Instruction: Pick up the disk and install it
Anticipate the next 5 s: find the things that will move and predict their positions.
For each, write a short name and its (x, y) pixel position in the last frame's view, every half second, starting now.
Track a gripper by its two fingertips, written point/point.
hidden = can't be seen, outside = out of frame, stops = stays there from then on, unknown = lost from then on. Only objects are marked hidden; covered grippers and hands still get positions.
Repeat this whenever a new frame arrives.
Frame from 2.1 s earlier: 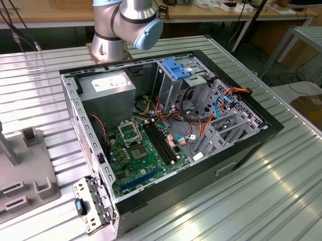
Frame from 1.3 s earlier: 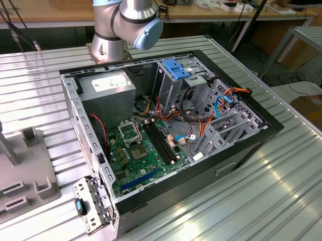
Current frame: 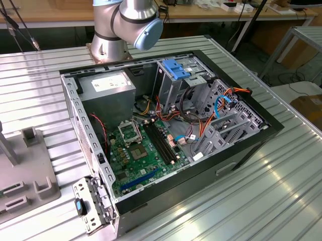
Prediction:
hard disk in blue caddy: hidden hidden hidden hidden hidden hidden hidden hidden hidden (0, 70) (0, 63)

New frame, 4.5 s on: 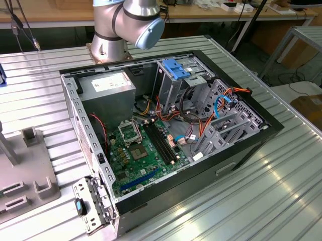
hard disk in blue caddy: (0, 70) (0, 63) (0, 56) (1, 49) (2, 48) (3, 47) (3, 45) (5, 44) (12, 42) (18, 41) (24, 40)

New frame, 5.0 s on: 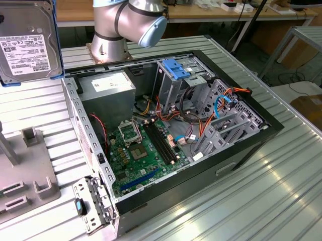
hard disk in blue caddy: (24, 40) (33, 39) (42, 38) (58, 37) (80, 35) (101, 34) (116, 33) (126, 32) (135, 31) (145, 31) (156, 29)
gripper: outside (9, 15)/(11, 24) (21, 15)/(24, 23) (36, 14)/(40, 23) (62, 13)/(67, 21) (85, 12)/(90, 20) (105, 12)/(111, 19) (118, 11)/(124, 18) (126, 11)/(133, 18) (136, 11)/(142, 17) (149, 10)/(155, 17)

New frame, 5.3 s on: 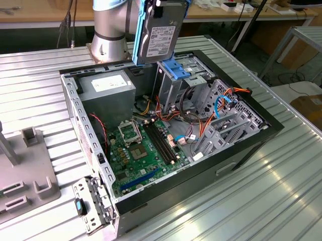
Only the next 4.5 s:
hard disk in blue caddy: (160, 29) (166, 29) (172, 28) (176, 28) (179, 27) (181, 27) (186, 27) (190, 27) (193, 26) (197, 26)
gripper: (150, 10)/(157, 17) (156, 10)/(163, 17) (164, 10)/(170, 16) (169, 10)/(176, 16) (169, 10)/(176, 16) (172, 10)/(179, 16) (179, 10)/(186, 16) (183, 9)/(190, 15) (187, 9)/(194, 15) (192, 9)/(199, 15)

